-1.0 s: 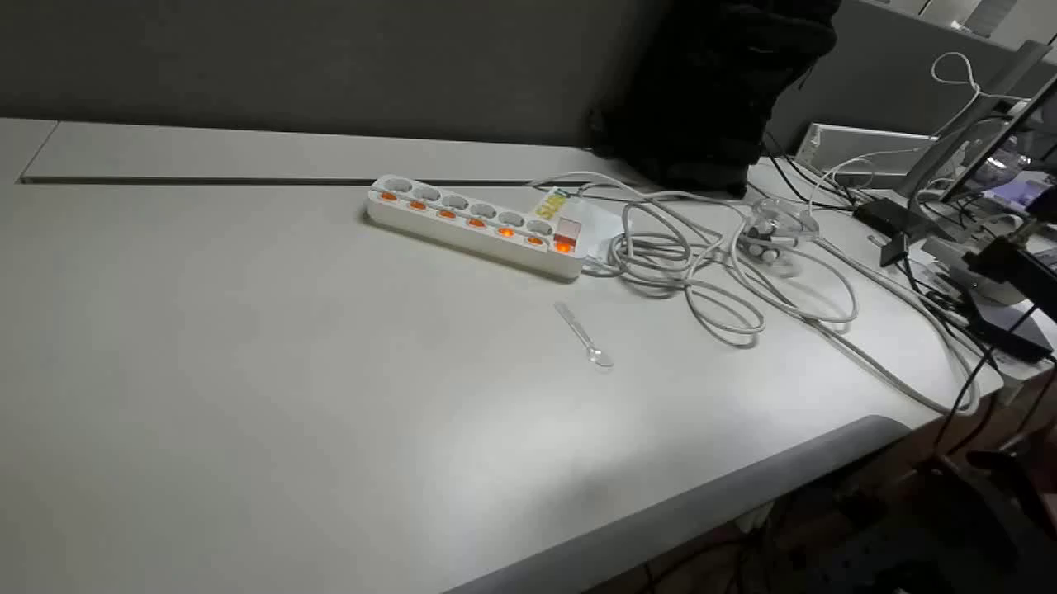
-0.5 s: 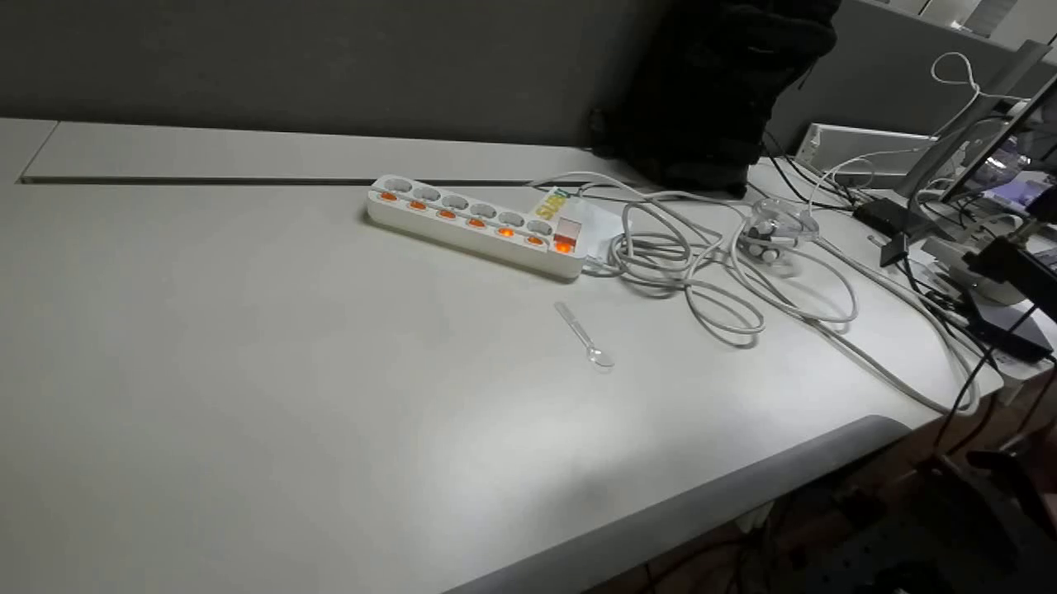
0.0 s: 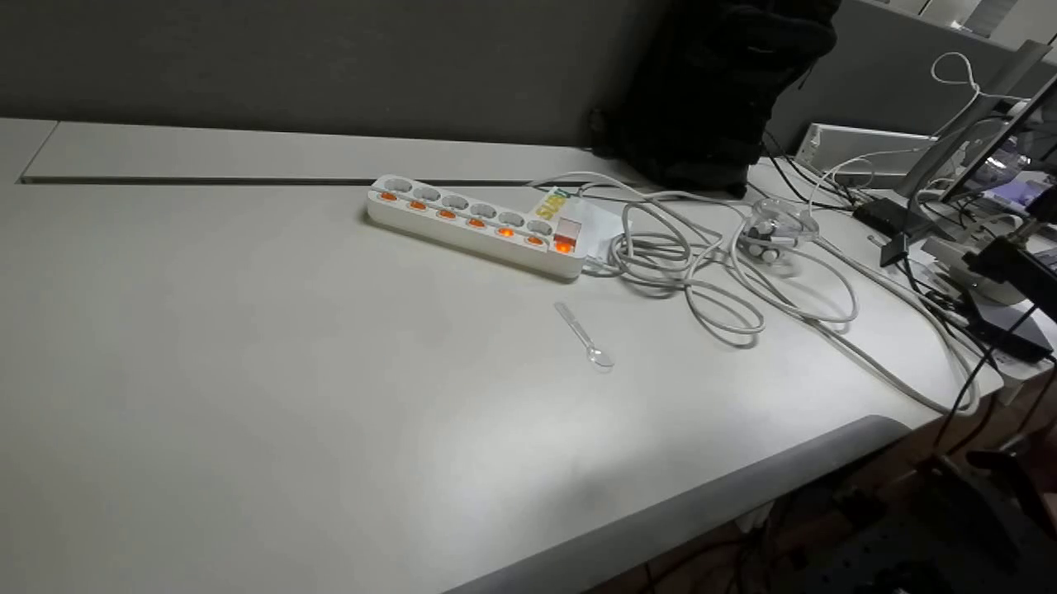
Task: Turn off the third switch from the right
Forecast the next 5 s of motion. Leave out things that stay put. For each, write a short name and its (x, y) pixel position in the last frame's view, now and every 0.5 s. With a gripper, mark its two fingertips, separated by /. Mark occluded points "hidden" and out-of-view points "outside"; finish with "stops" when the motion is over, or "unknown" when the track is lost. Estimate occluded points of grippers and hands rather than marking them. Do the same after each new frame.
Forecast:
black robot gripper: outside outside outside outside (609, 162)/(618, 163) (590, 161)/(599, 163) (571, 160)/(580, 162) (551, 194)/(558, 196) (530, 228)/(537, 229) stops

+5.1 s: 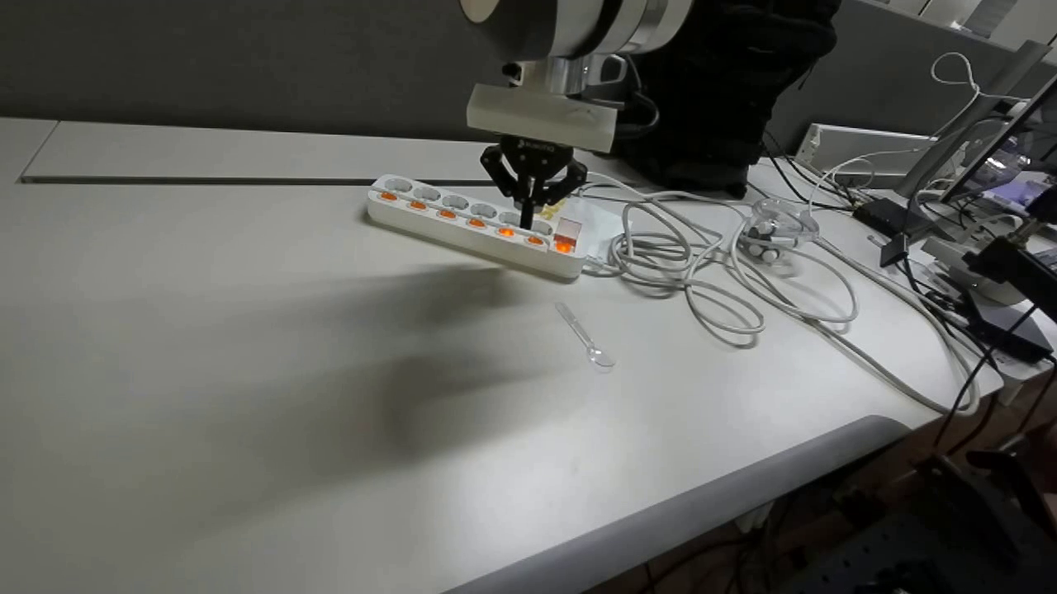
black robot gripper: (522, 228)/(528, 229) (520, 231)/(526, 231) (509, 231)/(515, 233) stops

